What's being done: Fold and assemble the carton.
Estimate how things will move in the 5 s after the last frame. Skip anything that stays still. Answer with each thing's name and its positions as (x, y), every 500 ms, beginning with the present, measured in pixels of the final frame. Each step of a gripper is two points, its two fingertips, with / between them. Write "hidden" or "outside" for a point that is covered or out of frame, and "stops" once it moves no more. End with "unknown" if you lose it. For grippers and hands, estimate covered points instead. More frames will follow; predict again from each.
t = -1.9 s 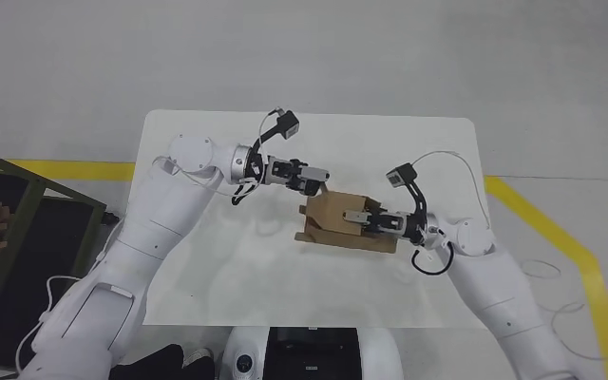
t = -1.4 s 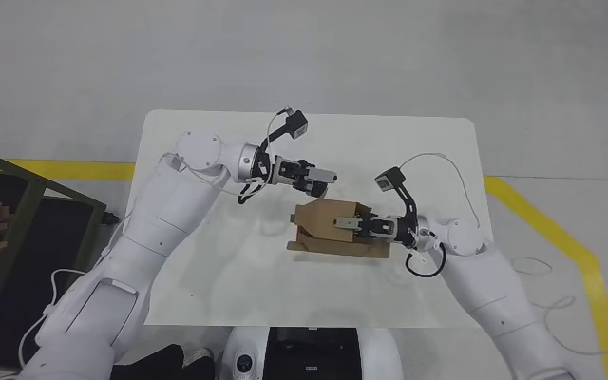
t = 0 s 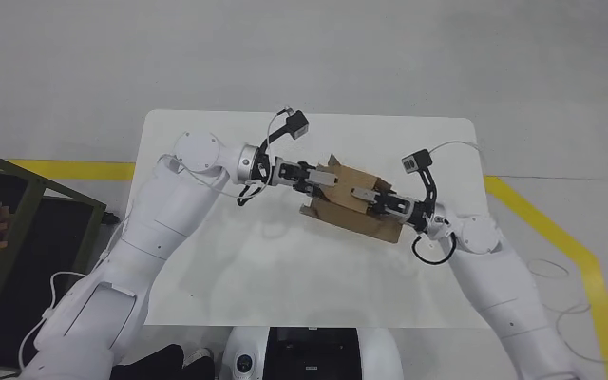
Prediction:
brown cardboard carton: (353, 199) (361, 188) (365, 180) (362, 174) (362, 175) (370, 188) (371, 212) (372, 213) (375, 206) (372, 200) (368, 198)
robot's left gripper: (327, 186)/(336, 180) (331, 190)/(339, 186) (337, 195)/(346, 190) (338, 194)/(348, 189) (339, 195)/(348, 190) (324, 181)/(328, 172) (304, 178)/(304, 167) (299, 176)/(295, 168) (299, 186)/(301, 170) (307, 196)/(316, 177) (319, 202)/(329, 186)
robot's right gripper: (351, 190)/(351, 190) (359, 174)/(359, 174) (361, 167)/(361, 167) (355, 173)/(355, 173) (350, 176)/(350, 176) (366, 178)/(366, 178) (366, 217)/(365, 217) (368, 210)/(368, 210) (369, 208)/(369, 208) (369, 199)/(369, 199) (363, 200)/(363, 200)

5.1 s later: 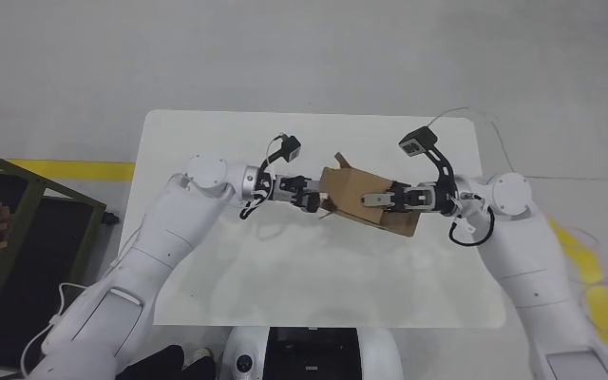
brown cardboard carton: (367, 198) (365, 199) (362, 201) (368, 195) (375, 191) (375, 192) (371, 195) (368, 198) (376, 189) (378, 196) (378, 203)
robot's left gripper: (319, 202)/(330, 187) (322, 202)/(334, 188) (324, 203)/(335, 189) (322, 199)/(331, 185) (317, 202)/(325, 187) (322, 205)/(333, 191) (325, 208)/(338, 195) (326, 208)/(338, 195) (323, 206)/(335, 193) (318, 186)/(325, 181) (301, 172)/(306, 191)
robot's right gripper: (361, 200)/(361, 200) (356, 205)/(356, 205) (354, 206)/(354, 206) (359, 199)/(359, 199) (375, 186)/(374, 186) (371, 192)/(370, 192) (364, 196)/(364, 196) (361, 199)/(361, 199) (371, 191)/(371, 191) (377, 187)/(376, 188) (373, 200)/(373, 200)

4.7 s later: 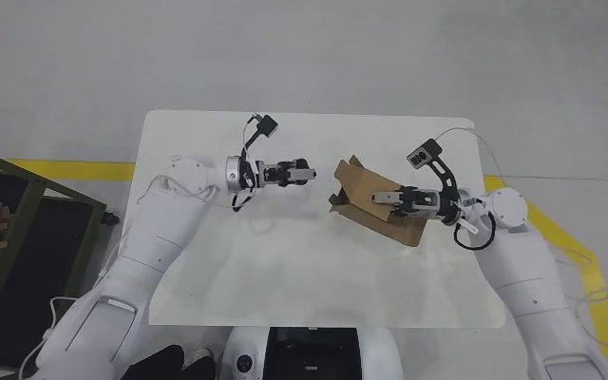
brown cardboard carton: (377, 202) (378, 203) (379, 205) (379, 205) (378, 205) (376, 206) (374, 207) (370, 210) (368, 213) stops
robot's left gripper: (309, 171)/(314, 174) (301, 172)/(306, 190) (293, 144)/(304, 178) (306, 139)/(318, 192) (304, 140)/(311, 199) (307, 158)/(312, 214) (328, 198)/(317, 259) (339, 198)/(323, 259) (344, 195)/(327, 257) (347, 197)/(333, 253) (347, 205)/(339, 240)
robot's right gripper: (372, 197)/(371, 197) (373, 200)/(373, 200) (373, 200)/(373, 200) (373, 200)/(373, 200) (373, 200)/(373, 200) (368, 201)/(368, 201) (366, 202)/(366, 202) (362, 209)/(362, 209) (360, 212)/(360, 212) stops

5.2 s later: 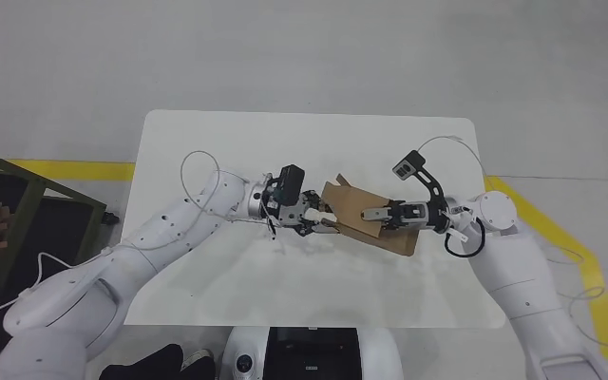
brown cardboard carton: (368, 217) (369, 219) (370, 222) (371, 224) (371, 224) (374, 223) (371, 221) (370, 221) (369, 224) (364, 232) (353, 241)
robot's left gripper: (345, 207)/(338, 235) (343, 212)/(339, 233) (345, 214)/(340, 234) (344, 210)/(339, 231) (342, 206)/(337, 228) (345, 208)/(339, 230) (348, 213)/(341, 238) (347, 205)/(340, 233) (332, 183)/(329, 211) (306, 146)/(307, 204) (310, 143)/(314, 197)
robot's right gripper: (361, 215)/(361, 215) (362, 218)/(362, 218) (362, 226)/(361, 226) (361, 230)/(361, 230) (362, 227)/(362, 227) (361, 225)/(361, 226) (364, 220)/(364, 220) (365, 220)/(364, 220) (366, 220)/(365, 220) (357, 234)/(357, 234) (345, 247)/(344, 247)

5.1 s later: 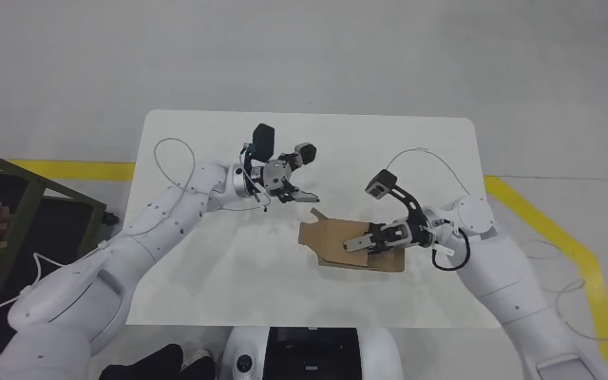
brown cardboard carton: (351, 243) (351, 239) (351, 238) (351, 239) (356, 234) (361, 228) (366, 221) (363, 224) (362, 228) stops
robot's left gripper: (315, 148)/(317, 202) (323, 160)/(322, 216) (324, 165)/(320, 225) (330, 167)/(325, 228) (333, 166)/(328, 227) (327, 162)/(323, 223) (302, 147)/(303, 207) (309, 143)/(316, 203) (313, 147)/(320, 205) (316, 152)/(320, 210) (325, 162)/(327, 221)
robot's right gripper: (344, 247)/(344, 247) (346, 240)/(345, 240) (345, 238)/(345, 238) (344, 239)/(343, 239) (342, 241)/(341, 241) (347, 233)/(347, 233) (359, 215)/(359, 215) (350, 221)/(350, 221) (351, 225)/(351, 226) stops

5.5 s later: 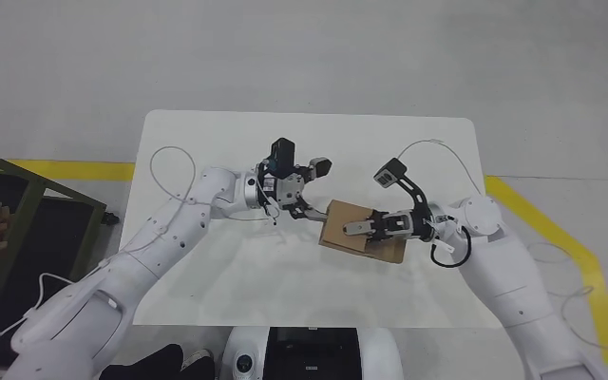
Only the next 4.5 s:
brown cardboard carton: (360, 232) (361, 231) (352, 236) (340, 233) (331, 230) (328, 229) (328, 229) (328, 228) (330, 226) (334, 223)
robot's left gripper: (330, 162)/(331, 222) (323, 157)/(326, 215) (295, 164)/(300, 221) (279, 183)/(280, 242) (268, 183)/(271, 243) (273, 183)/(276, 242) (285, 191)/(286, 249) (295, 196)/(297, 251) (309, 196)/(309, 251) (316, 193)/(314, 247)
robot's right gripper: (343, 230)/(343, 230) (344, 228)/(343, 228) (330, 237)/(330, 237) (317, 232)/(317, 232) (307, 229)/(309, 231) (318, 216)/(322, 229) (344, 221)/(336, 228) (368, 239)/(353, 234) (377, 233)/(360, 232) (377, 225)/(362, 226)

